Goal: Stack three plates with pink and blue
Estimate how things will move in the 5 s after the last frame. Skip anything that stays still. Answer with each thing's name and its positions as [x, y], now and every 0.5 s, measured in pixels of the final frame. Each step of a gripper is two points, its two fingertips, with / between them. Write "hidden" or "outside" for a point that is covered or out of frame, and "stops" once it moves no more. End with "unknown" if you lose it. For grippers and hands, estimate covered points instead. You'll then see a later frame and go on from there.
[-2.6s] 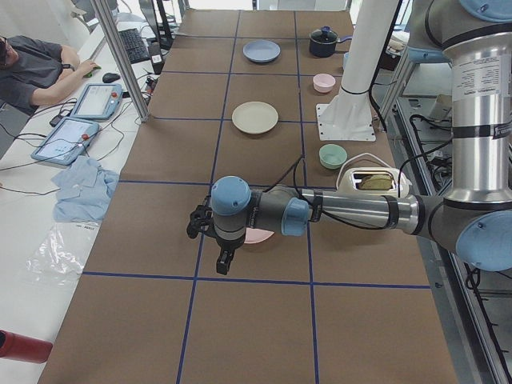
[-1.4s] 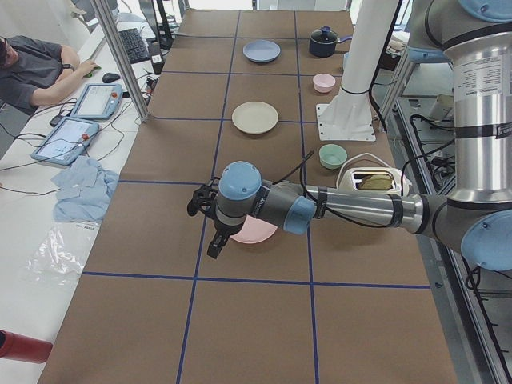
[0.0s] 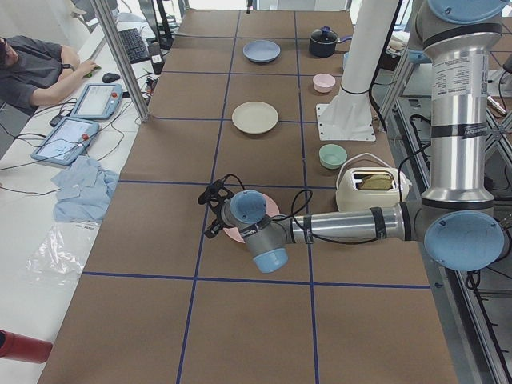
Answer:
pink plate: [250, 218] [250, 218] [249, 218] [248, 213] [248, 202] [245, 184] [241, 155] [237, 127] [240, 115] [249, 116] [255, 117]
robot's left gripper: [213, 230]/[230, 212] [225, 236]/[237, 216] [230, 240]/[239, 224] [234, 240]/[239, 231] [236, 232]/[237, 230] [236, 202]/[237, 201] [230, 162]/[231, 161] [231, 131]/[232, 130] [244, 122]/[244, 121] [245, 126]/[246, 126] [250, 129]/[251, 125]

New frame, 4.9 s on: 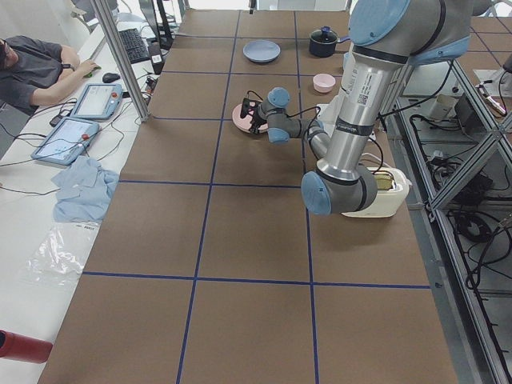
blue plate: [262, 51] [262, 51] [262, 51] [262, 51] [262, 51] [262, 51] [260, 53] [256, 57] [251, 68] [246, 80] [244, 91]
robot's left gripper: [249, 128]/[249, 126] [251, 131]/[254, 119] [238, 125]/[247, 109] [224, 134]/[237, 121] stops
robot's right gripper: [251, 16]/[250, 10] [250, 16]/[250, 10] [251, 19]/[251, 13] [259, 28]/[260, 23] [263, 36]/[263, 29] [263, 44]/[263, 38] [262, 47]/[263, 44] [257, 47]/[257, 47] [243, 47]/[243, 46] [241, 58]/[241, 58] [251, 80]/[251, 80]

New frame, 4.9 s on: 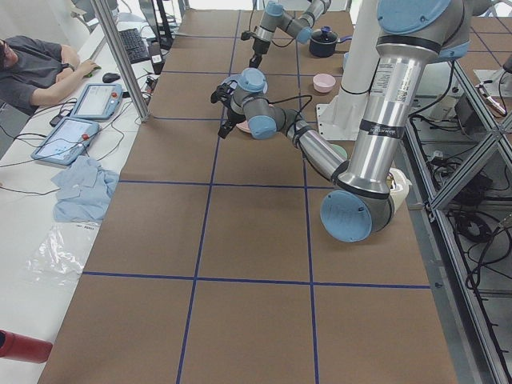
blue plate: [242, 88] [247, 97] [251, 106] [255, 114] stops
robot's left gripper: [223, 137]/[236, 123] [223, 137]/[236, 123] [223, 137]/[236, 123] [222, 137]/[235, 124] [212, 144]/[227, 131] [190, 174]/[211, 162] [191, 244]/[213, 225] [197, 292]/[214, 265] [203, 295]/[218, 267] stops
robot's right gripper: [248, 73]/[248, 73] [257, 89]/[258, 89] [257, 94]/[260, 91] [248, 84]/[253, 78] [227, 45]/[230, 39] [233, 16]/[231, 8] [252, 10]/[250, 3] [260, 11]/[259, 5] stops

